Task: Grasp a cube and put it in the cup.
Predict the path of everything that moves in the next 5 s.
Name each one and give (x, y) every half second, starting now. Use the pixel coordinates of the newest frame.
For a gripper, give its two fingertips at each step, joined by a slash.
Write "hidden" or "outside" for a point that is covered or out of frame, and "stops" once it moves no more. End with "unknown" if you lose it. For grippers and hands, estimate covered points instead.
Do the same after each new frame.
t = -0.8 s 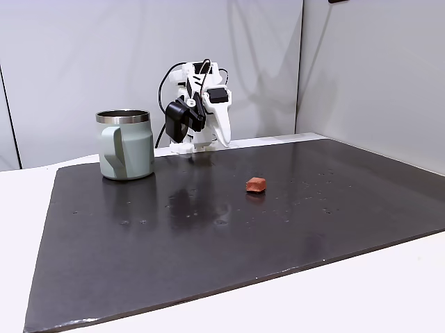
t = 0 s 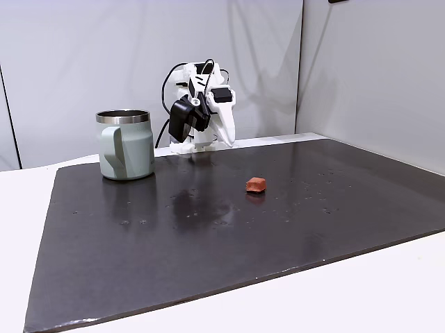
white robot gripper: (232, 145)/(230, 146) (234, 135)/(231, 136) (235, 124)/(233, 127) (237, 125)/(233, 129) (245, 147)/(241, 149) (254, 157)/(249, 159) (265, 163)/(249, 161) (268, 176)/(245, 171) (266, 190)/(242, 182) (265, 195)/(243, 188) (261, 194)/(244, 187)

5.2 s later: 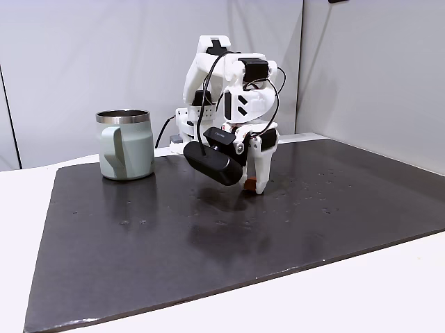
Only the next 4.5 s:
small red cube: (253, 185) (257, 151) (248, 98) (208, 77) (169, 56) (133, 43) (119, 76) (123, 96) hidden hidden
white robot gripper: (259, 194)/(244, 187) (262, 159)/(247, 155) (250, 100)/(235, 105) (206, 77)/(199, 82) (163, 53)/(163, 59) (125, 40)/(135, 44) (111, 77)/(122, 76) (115, 100)/(125, 95) (117, 104)/(127, 101) (118, 107)/(129, 105)

